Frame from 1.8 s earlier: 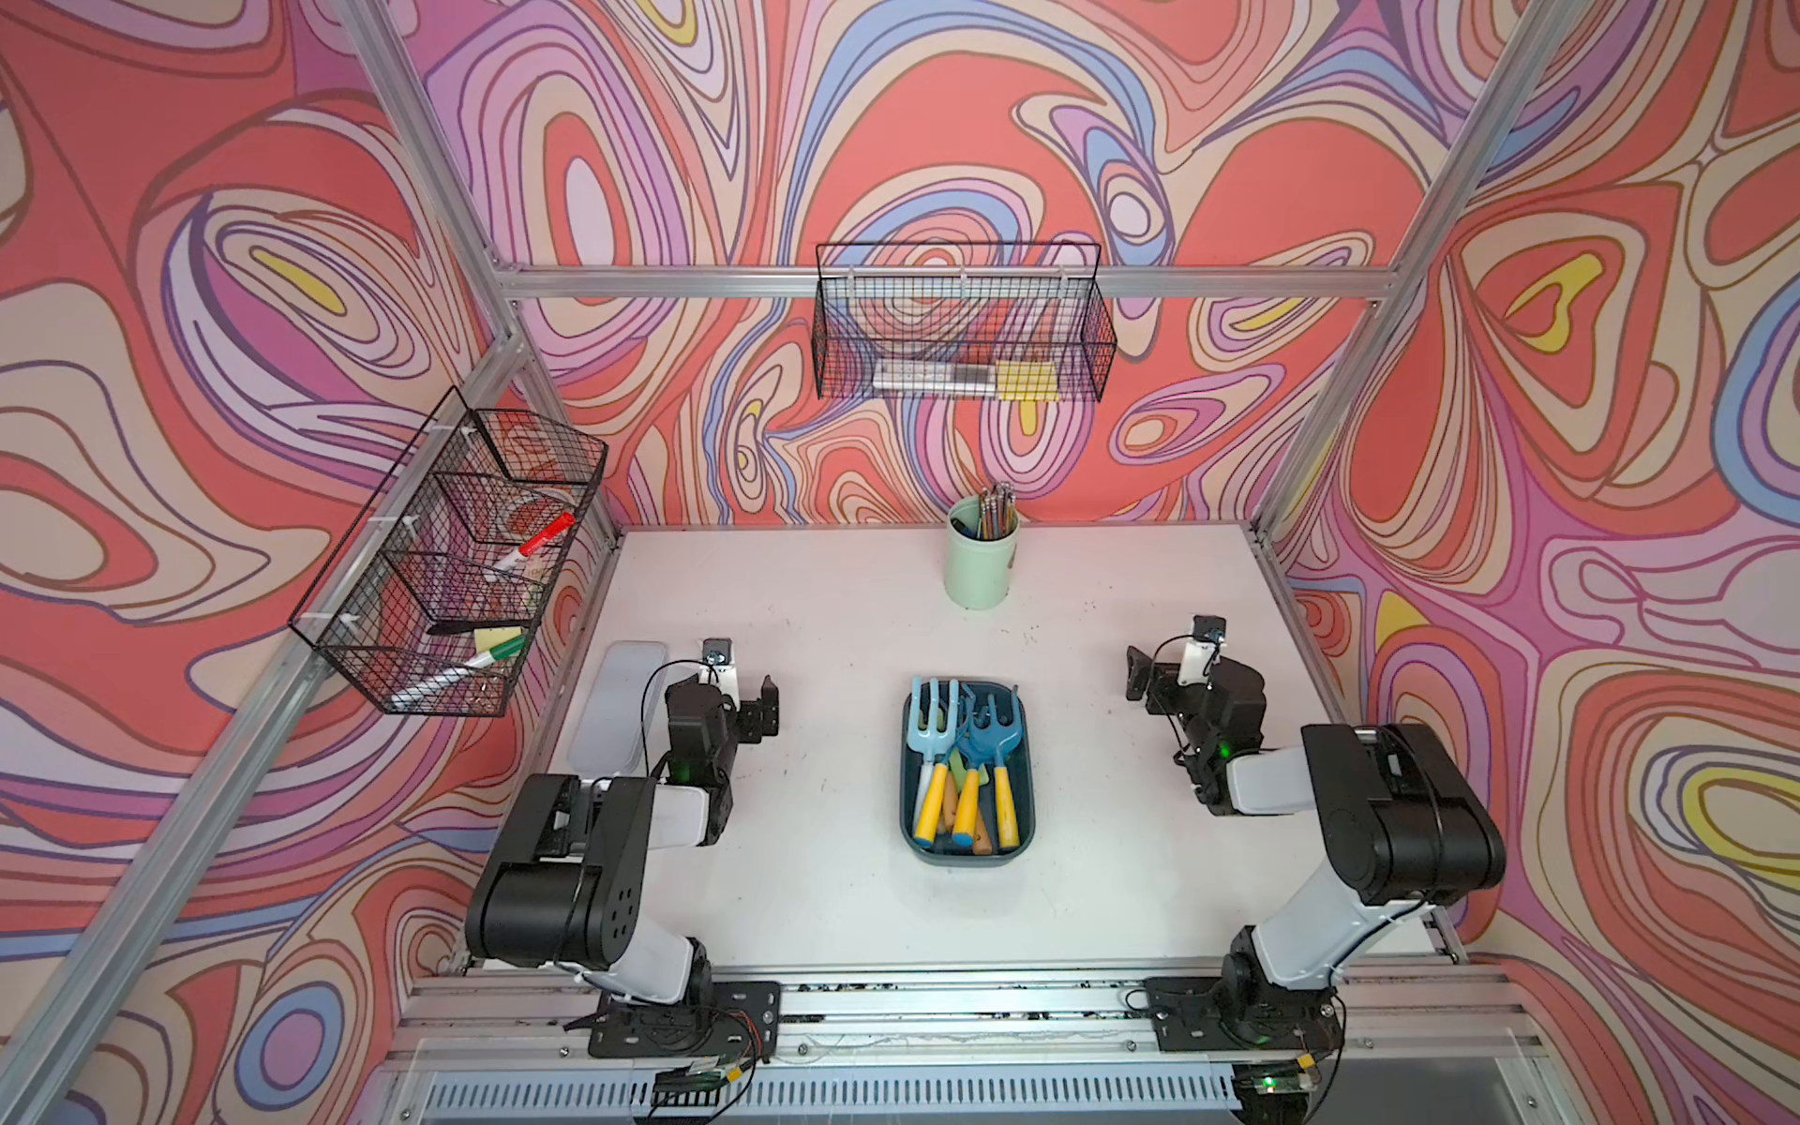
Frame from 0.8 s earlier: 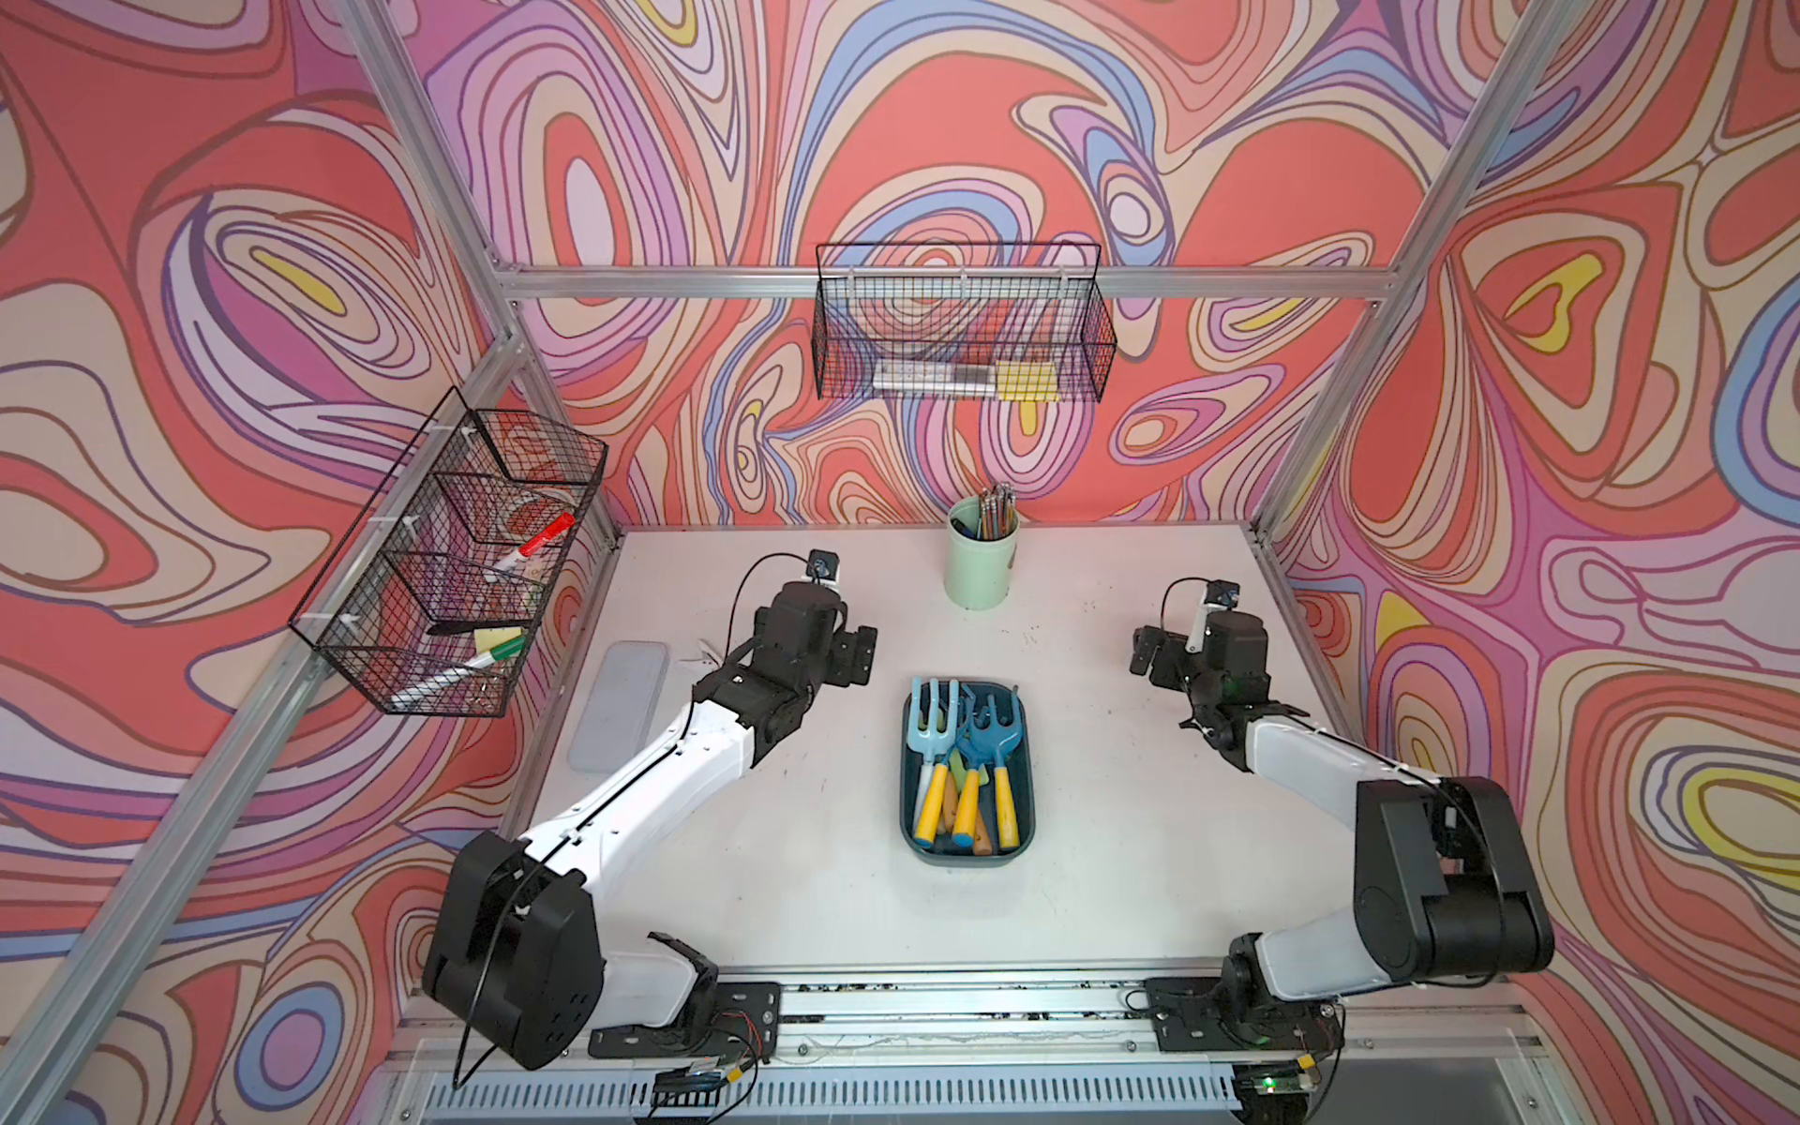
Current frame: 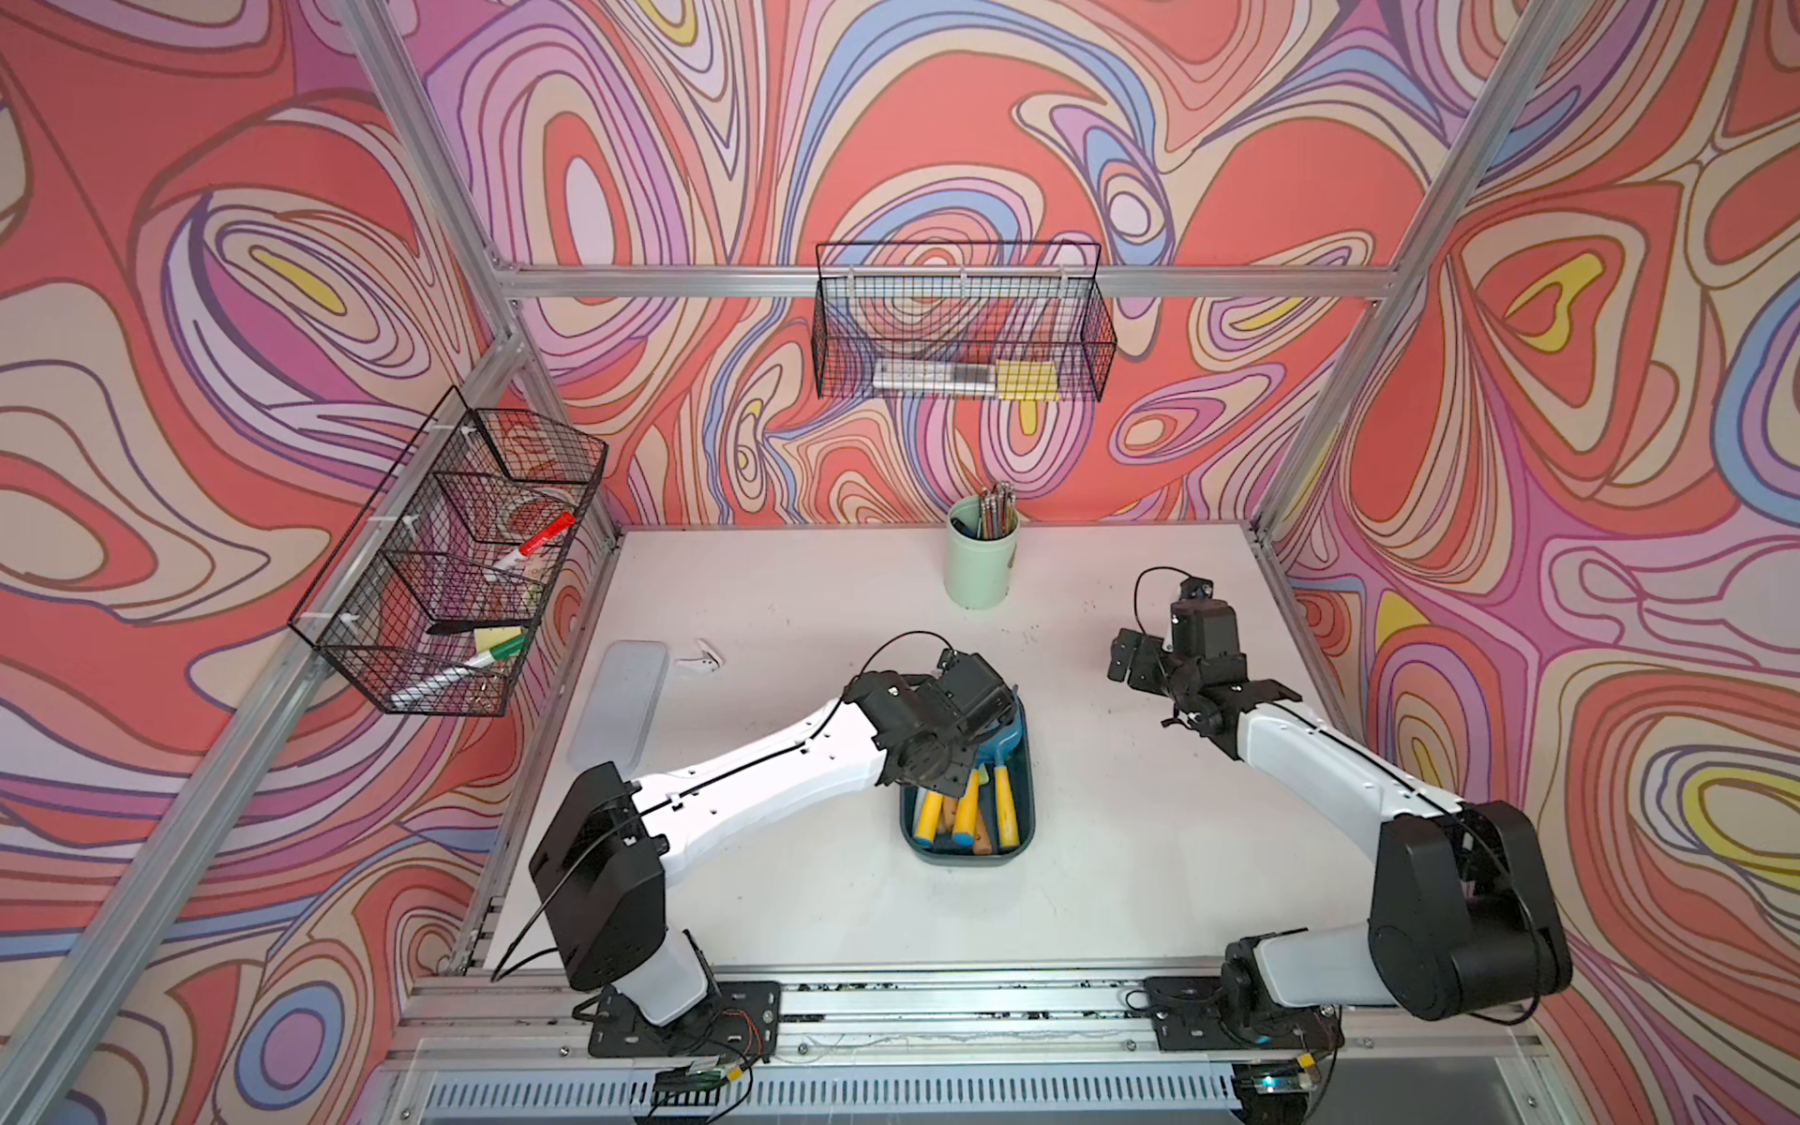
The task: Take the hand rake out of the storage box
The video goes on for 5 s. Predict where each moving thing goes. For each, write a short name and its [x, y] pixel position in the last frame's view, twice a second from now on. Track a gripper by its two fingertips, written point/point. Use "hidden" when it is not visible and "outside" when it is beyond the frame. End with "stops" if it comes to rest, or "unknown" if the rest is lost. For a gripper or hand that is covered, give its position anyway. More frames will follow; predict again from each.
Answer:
blue hand rake with yellow handle: [939, 771] [939, 771] [939, 771] [939, 769] [941, 765] [943, 737] [937, 714] [938, 706] stops
left gripper: [931, 768]/[965, 776] [931, 782]/[963, 791] [931, 790]/[962, 799] [931, 789]/[956, 796] [931, 784]/[951, 790] [928, 758]/[948, 764] [914, 740]/[934, 745] [911, 750]/[930, 758] [907, 757]/[927, 765] [901, 754]/[921, 763] [911, 744]/[931, 751]
right gripper: [1117, 636]/[1108, 672] [1115, 637]/[1106, 674] [1111, 638]/[1102, 675] [1106, 642]/[1098, 678] [1099, 643]/[1091, 681] [1061, 637]/[1068, 676] [998, 641]/[1018, 678] [979, 643]/[993, 678] [967, 644]/[979, 678] [967, 646]/[979, 674] [969, 637]/[976, 657]

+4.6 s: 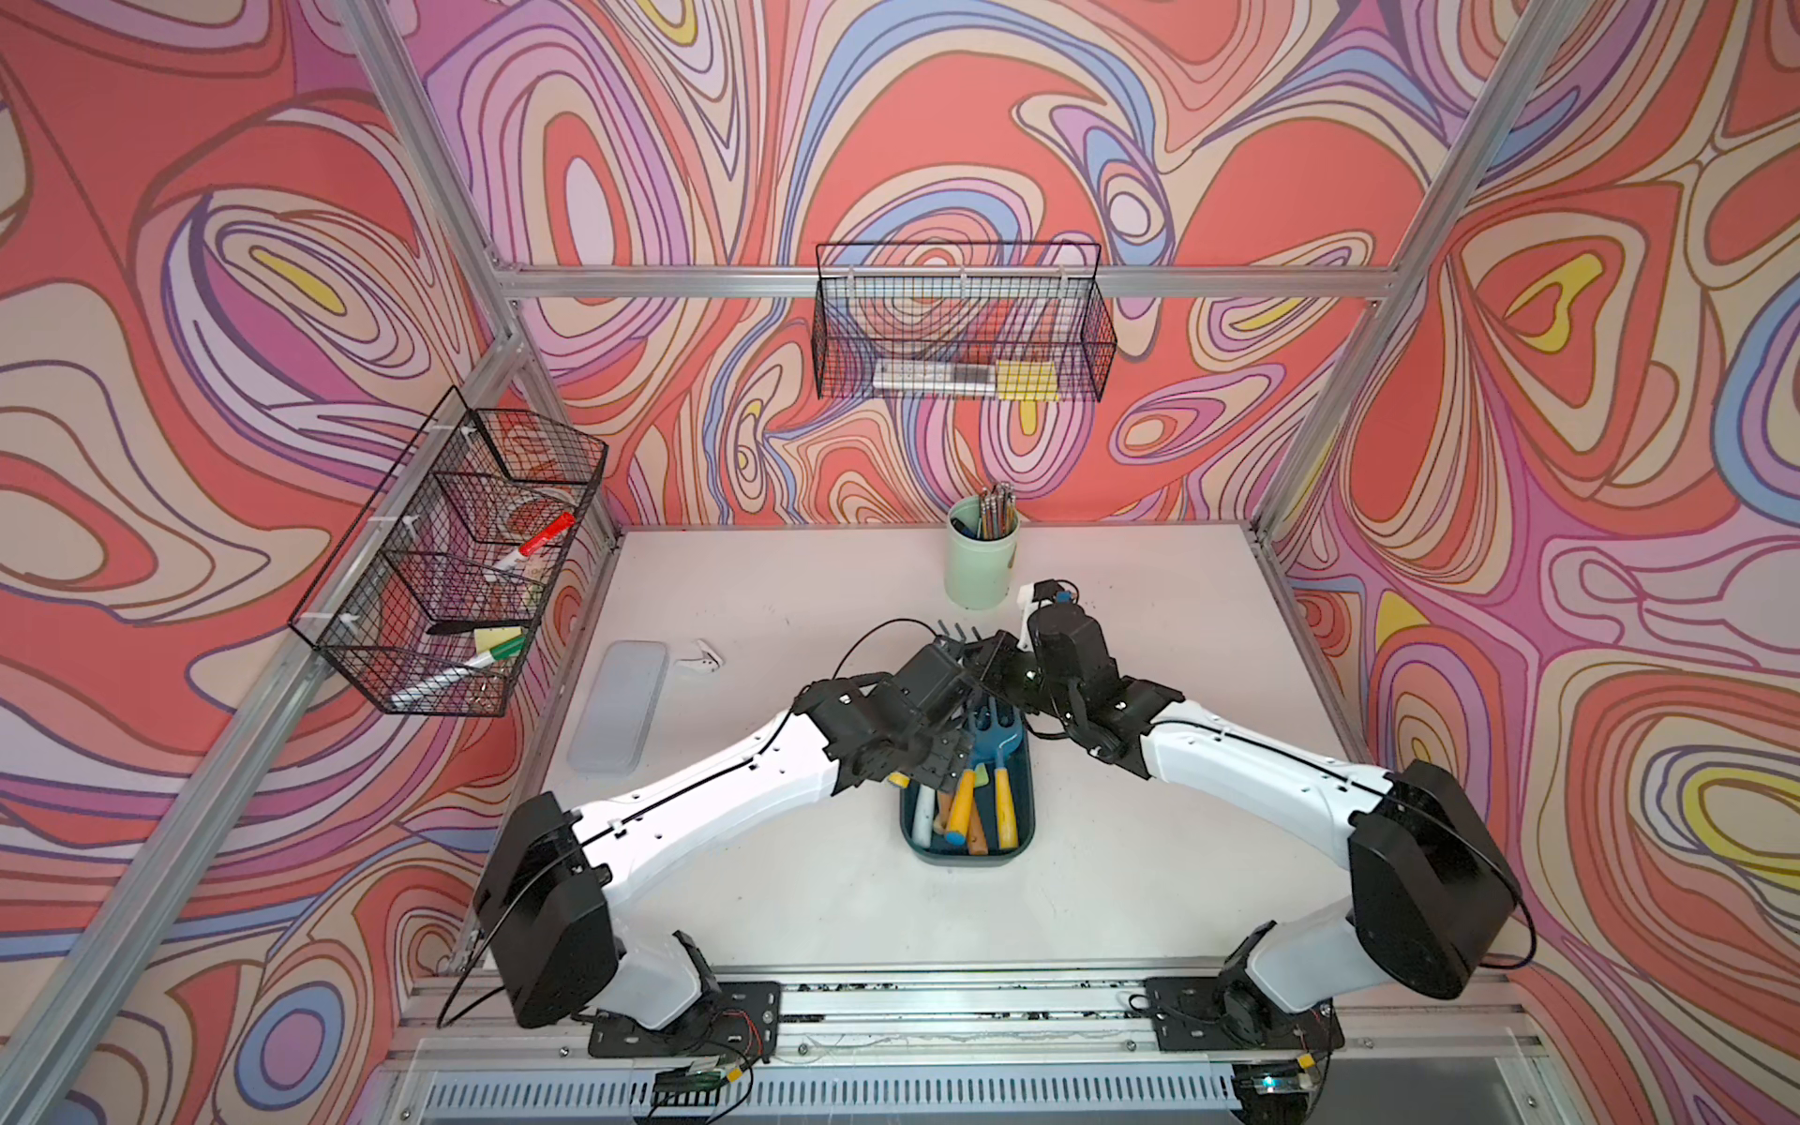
blue hand rake with yellow handle: [931, 703] [940, 691] [941, 687] [937, 689] [931, 686] [857, 711] [803, 739] [790, 759] [779, 767] stops
left gripper: [900, 754]/[920, 762] [914, 741]/[934, 748] [919, 734]/[938, 740] [914, 734]/[934, 740] [908, 731]/[928, 737] [840, 751]/[860, 754] [789, 773]/[809, 776] [776, 790]/[795, 793] [764, 795]/[784, 798] stops

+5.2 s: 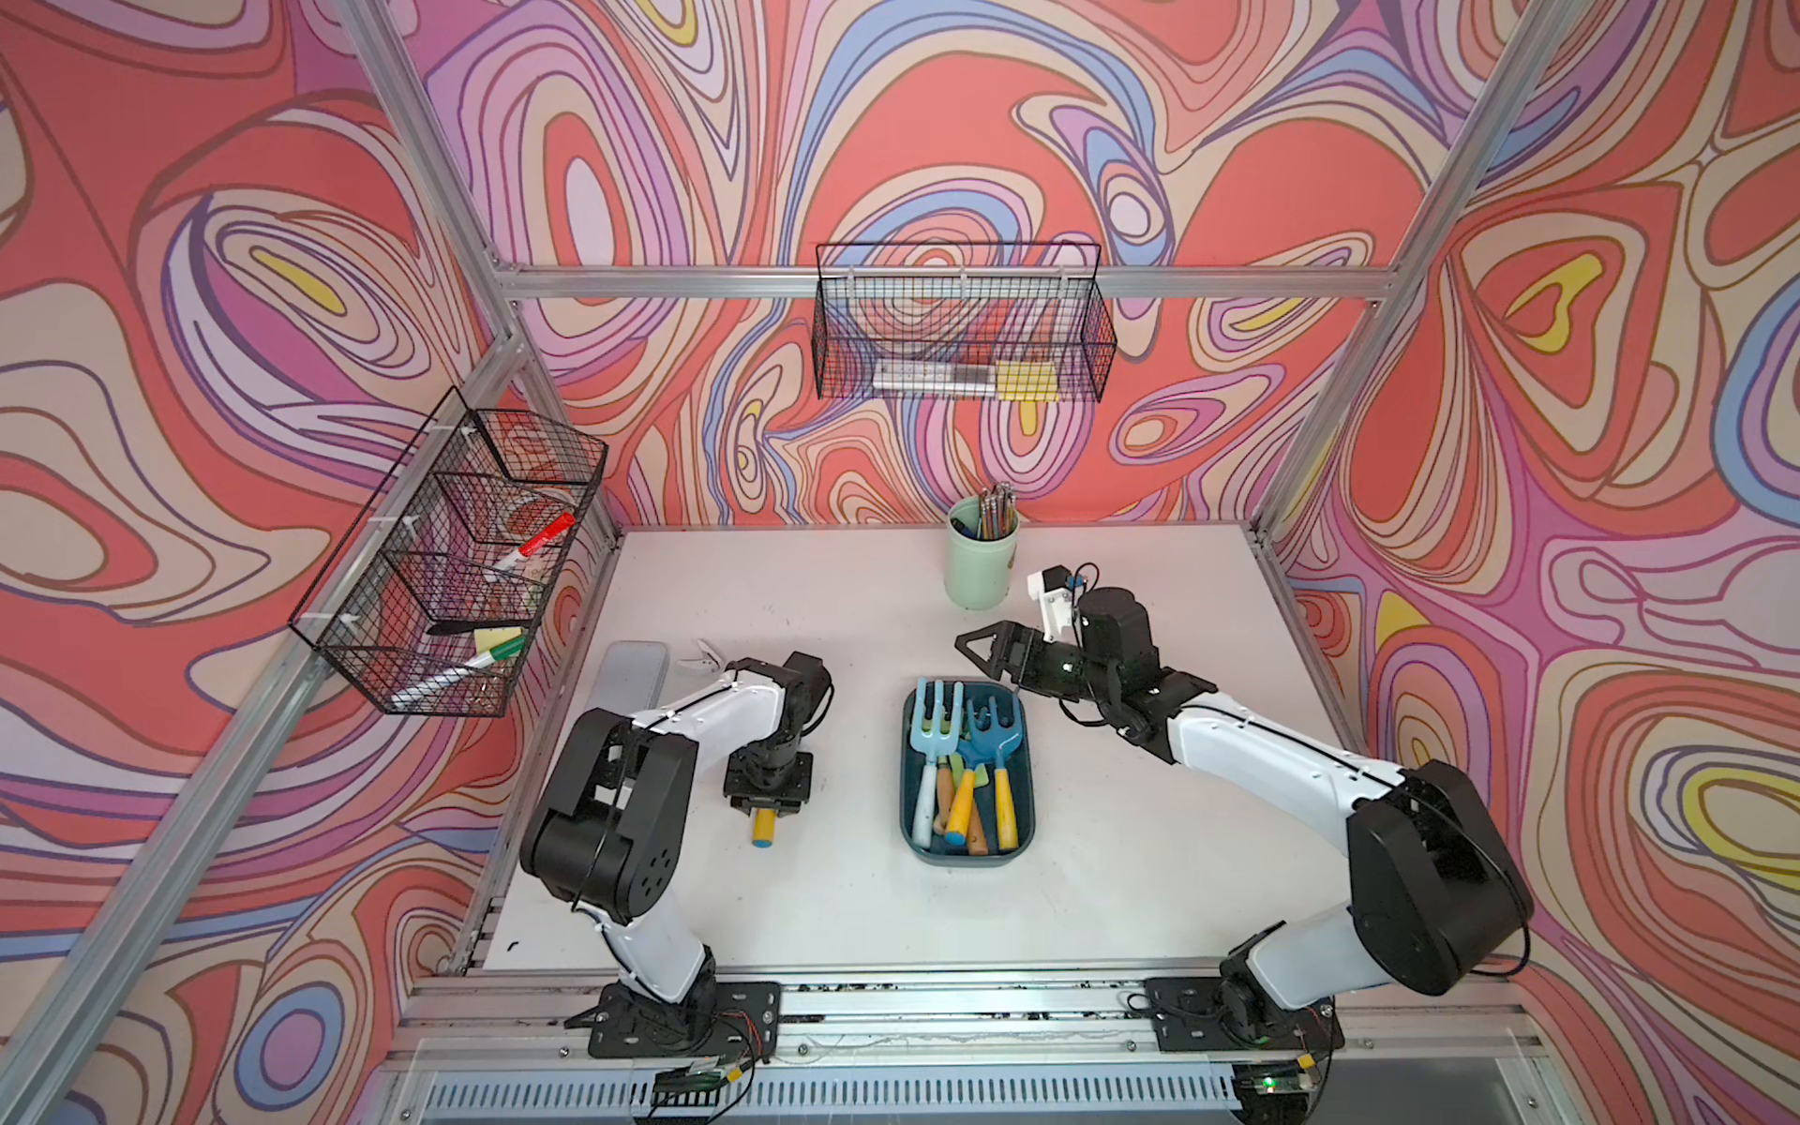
light blue hand fork with white handle: [931, 757] [931, 757] [931, 757] [931, 757] [931, 757] [931, 757] [931, 757] [931, 757] [932, 754] [934, 734] [910, 721]
left gripper: [757, 799]/[776, 802] [773, 763]/[814, 765] [823, 760]/[861, 764] [873, 775]/[908, 780] [914, 786]/[944, 792] [915, 782]/[942, 787] [917, 782]/[942, 787] [917, 781]/[942, 786] [920, 776]/[940, 779] [923, 757]/[942, 760] [896, 743]/[916, 745]
right gripper: [953, 638]/[984, 675] [964, 649]/[995, 683] [998, 652]/[1026, 685] [1036, 651]/[1061, 684] [1065, 650]/[1088, 684] stops

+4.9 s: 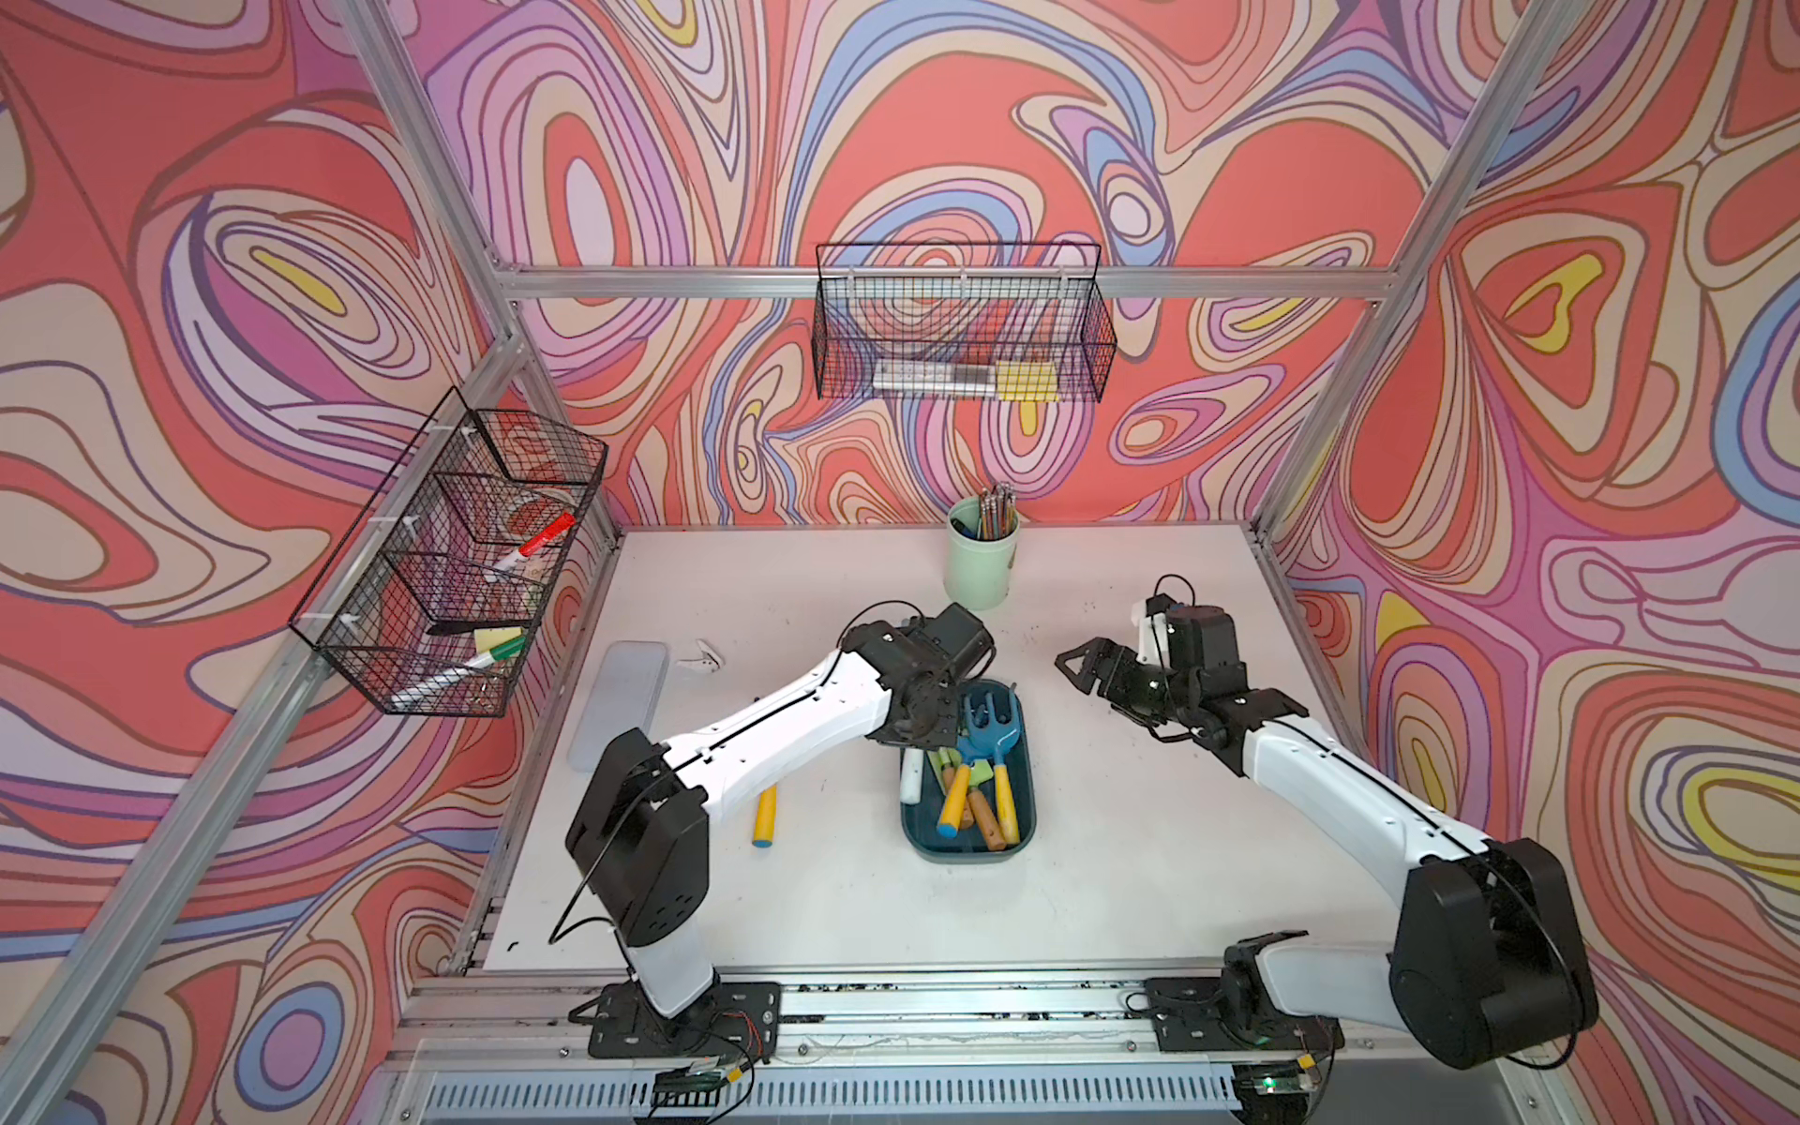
light blue hand fork with white handle: [920, 717] [848, 744] [841, 758] [833, 768] stops
left gripper: [906, 740]/[925, 742] [836, 762]/[856, 762] [829, 772]/[849, 772] [822, 781]/[841, 781] [811, 784]/[830, 784] [813, 779]/[832, 779] [813, 779]/[832, 779] [809, 779]/[834, 779] [801, 768]/[841, 768] [833, 744]/[874, 746] [929, 772]/[966, 783]

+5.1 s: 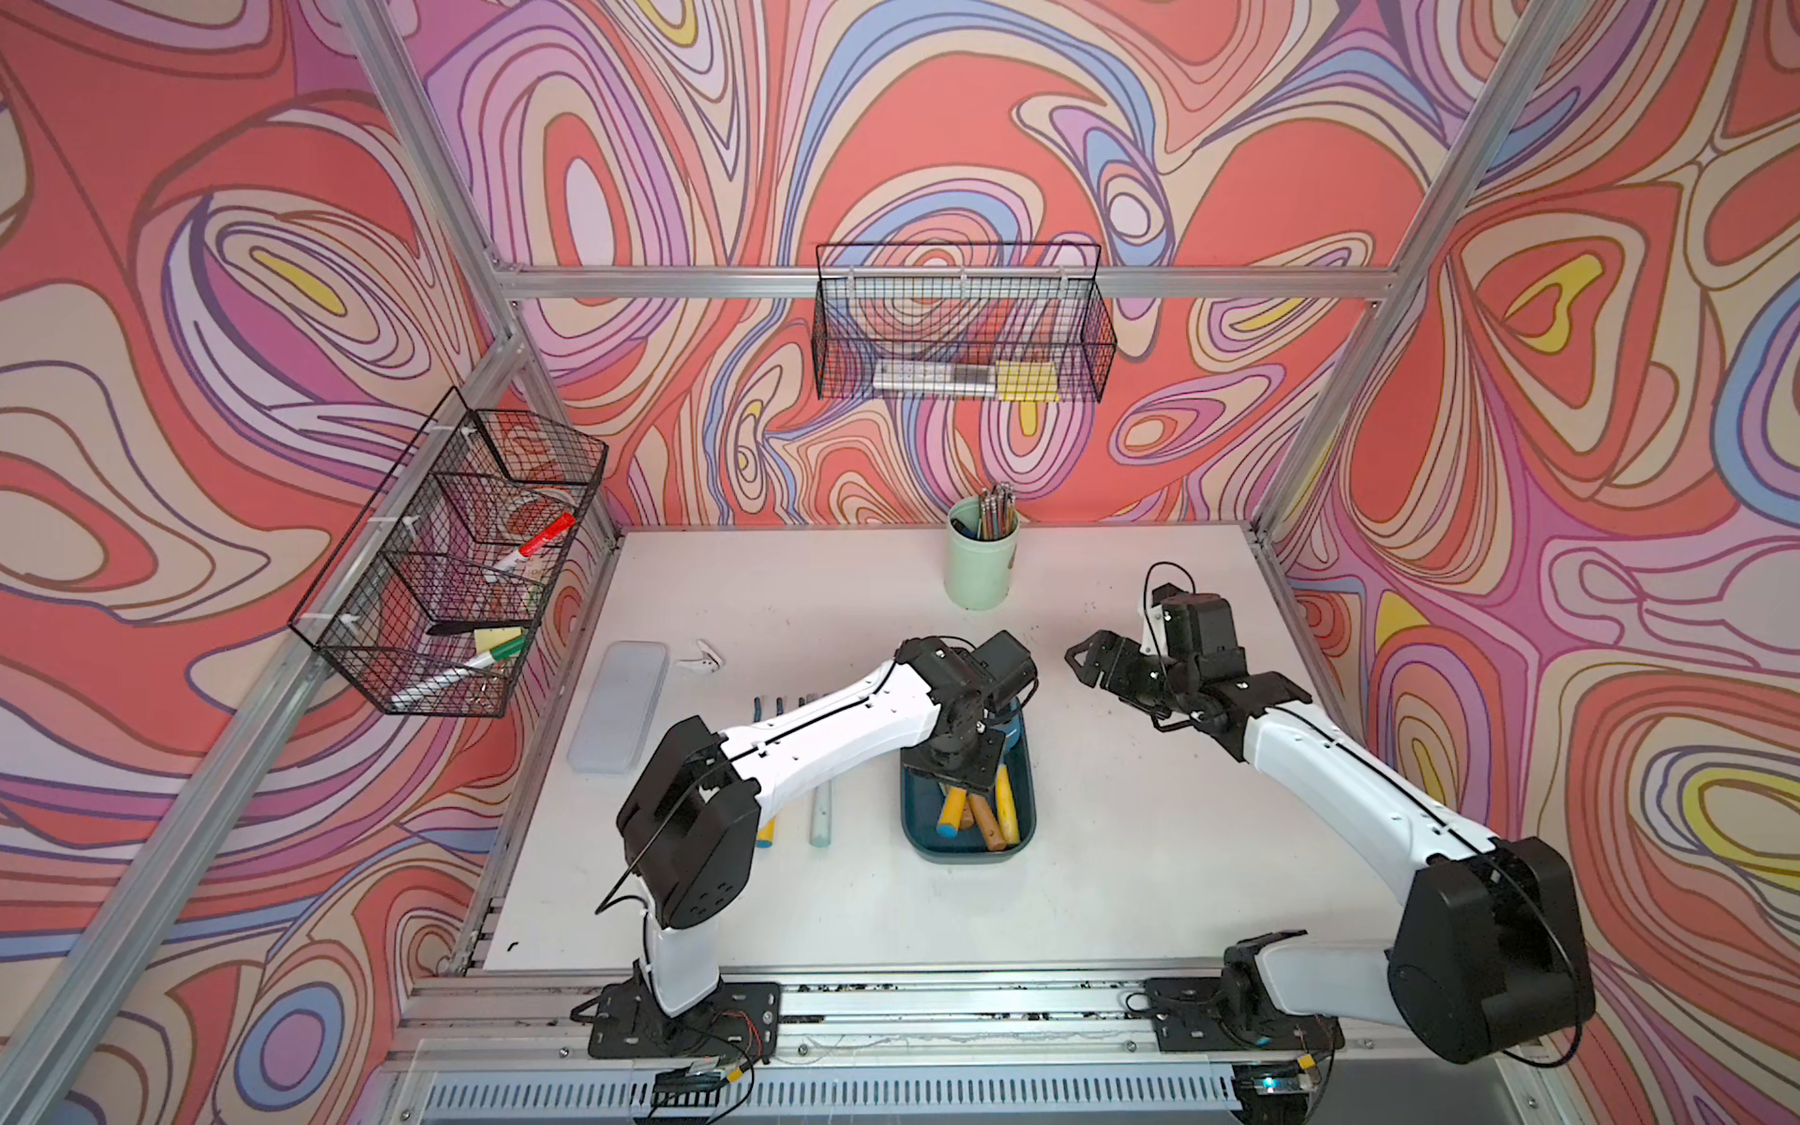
blue hand rake with yellow handle: [967, 762] [967, 762] [967, 762] [965, 765] [962, 767] [952, 758] [939, 743] [915, 731] [879, 734] [840, 727] [835, 726]
left gripper: [942, 776]/[979, 787] [946, 779]/[981, 790] [948, 779]/[979, 790] [948, 780]/[974, 790] [948, 782]/[969, 790] [937, 771]/[957, 779] [925, 752]/[945, 760] [898, 740]/[917, 748] [862, 747]/[882, 753] [826, 744]/[845, 747] [823, 742]/[843, 745]
right gripper: [1066, 650]/[1086, 683] [1065, 652]/[1086, 686] [1063, 658]/[1086, 692] [1062, 661]/[1086, 693] [1061, 663]/[1086, 694] [1060, 664]/[1086, 695] [1060, 664]/[1086, 695] [1060, 664]/[1085, 695] [1056, 664]/[1078, 697] [989, 704]/[1003, 731] [973, 746]/[998, 744]

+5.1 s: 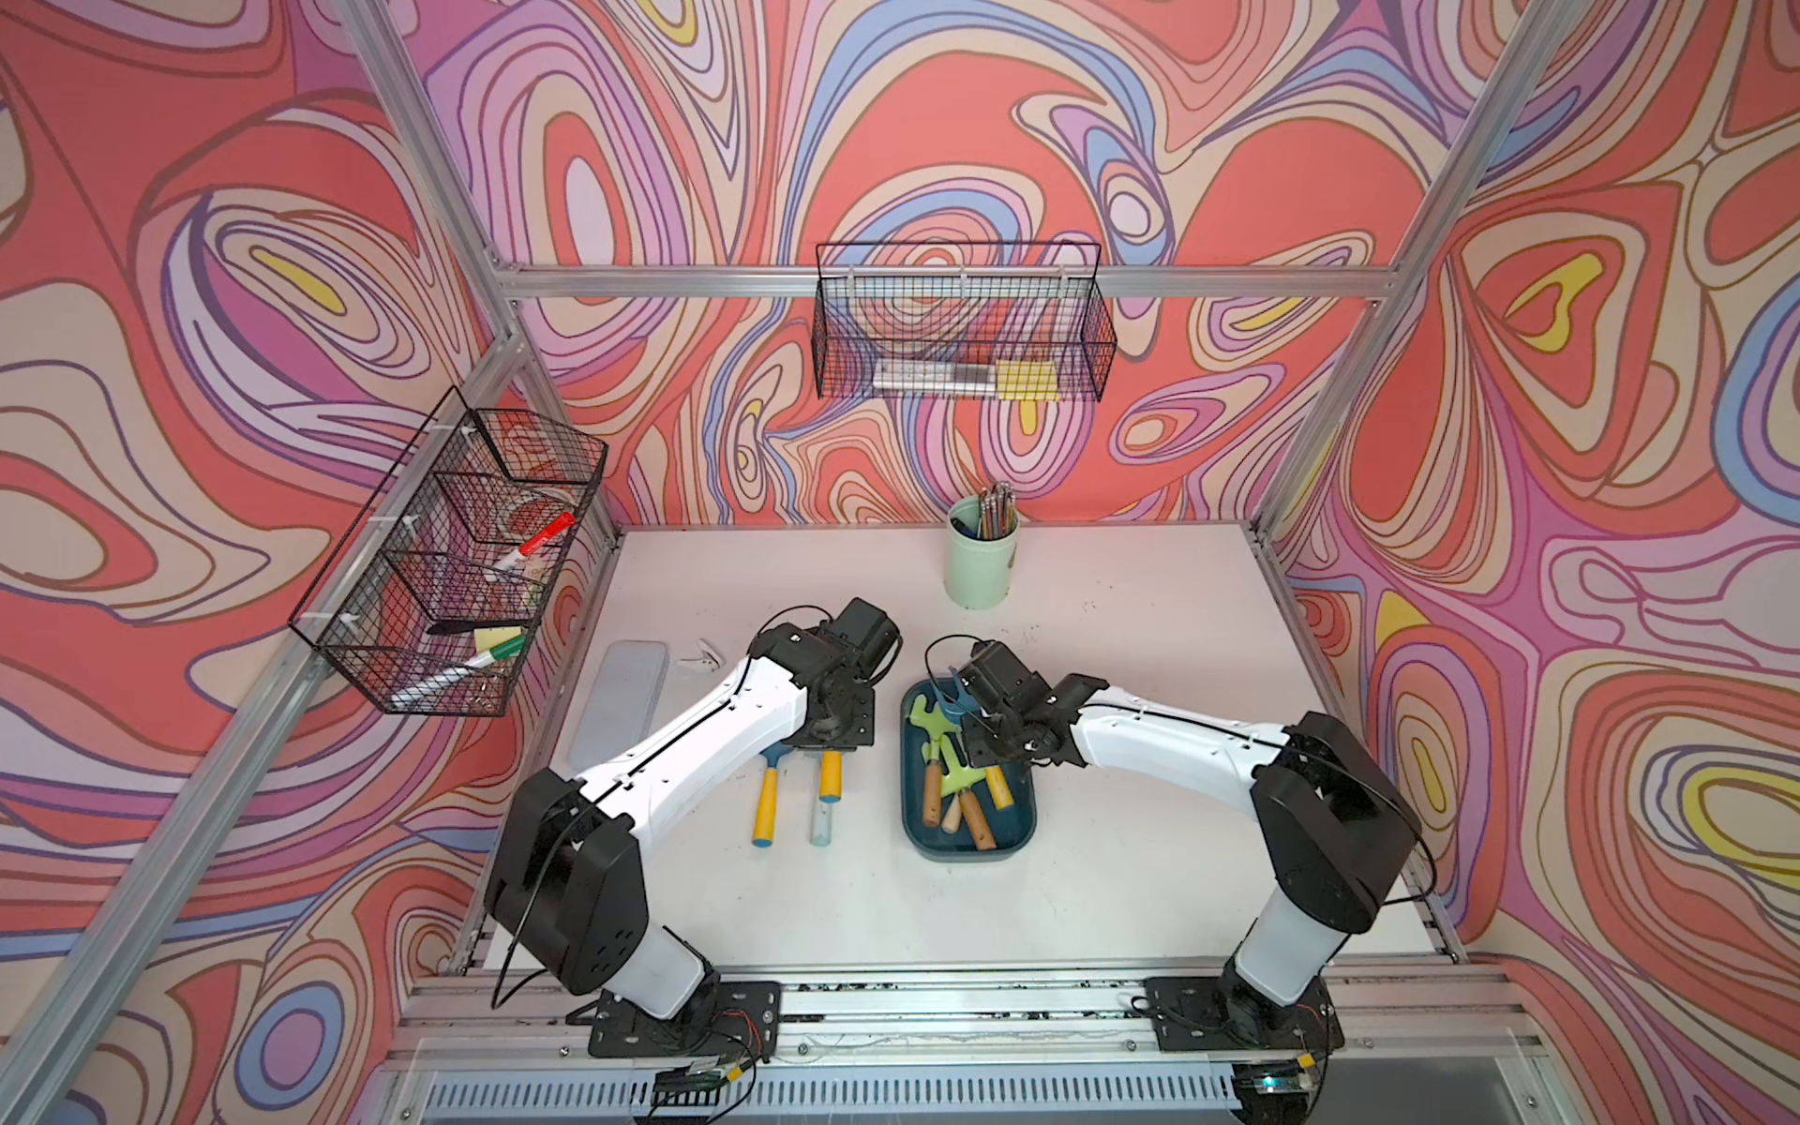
blue hand rake with yellow handle: [835, 726] [836, 725] [837, 722] [833, 718] [838, 720] [858, 738] [875, 768] stops
blue hand fork with yellow handle: [979, 737] [975, 734] [973, 732] [972, 768] [978, 770] [1015, 765] stops
dark teal storage box: [967, 771] [964, 768] [962, 768] [963, 767] [970, 765] [998, 759] stops
green hand rake with wooden handle: [956, 773] [951, 771] [950, 771] [950, 770] [958, 768] [989, 762] stops
left gripper: [824, 742]/[844, 745] [825, 742]/[844, 745] [826, 739]/[845, 741] [822, 735]/[842, 737] [827, 737]/[846, 740] [847, 754]/[866, 756] [864, 782]/[884, 782] [867, 786]/[886, 786] [868, 790]/[890, 790] [859, 782]/[896, 782] [855, 773]/[897, 773]
right gripper: [973, 754]/[1001, 745] [973, 757]/[992, 751] [970, 754]/[989, 748] [969, 788]/[989, 780] [978, 793]/[998, 784] [1006, 787]/[1033, 777] [1012, 775]/[1043, 763] [997, 755]/[1032, 744] stops

